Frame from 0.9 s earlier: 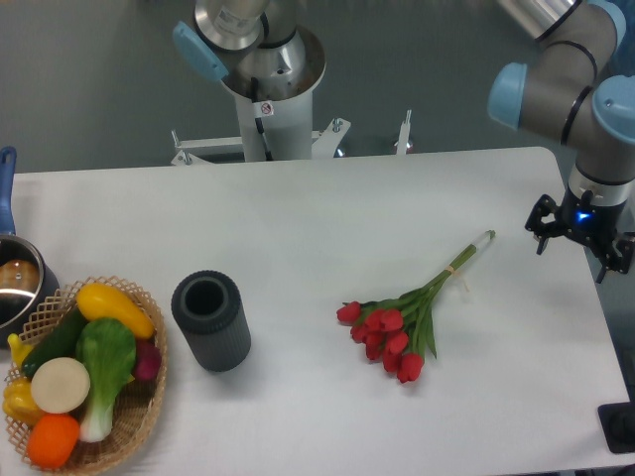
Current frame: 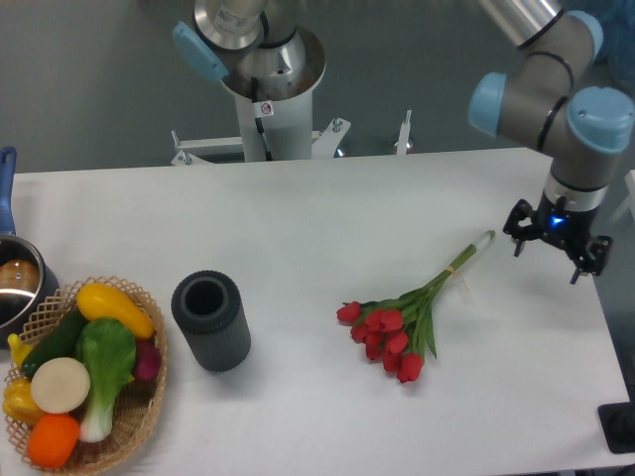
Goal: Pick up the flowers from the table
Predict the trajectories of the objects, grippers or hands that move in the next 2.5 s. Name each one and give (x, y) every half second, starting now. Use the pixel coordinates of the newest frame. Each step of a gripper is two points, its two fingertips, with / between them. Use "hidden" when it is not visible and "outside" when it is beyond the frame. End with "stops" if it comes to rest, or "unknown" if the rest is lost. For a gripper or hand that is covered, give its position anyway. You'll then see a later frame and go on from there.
gripper: (572, 278)/(520, 253) (533, 292)/(486, 264) (472, 307)/(428, 277) (428, 304)/(388, 272) (418, 319)/(389, 296) (412, 313)/(409, 311)

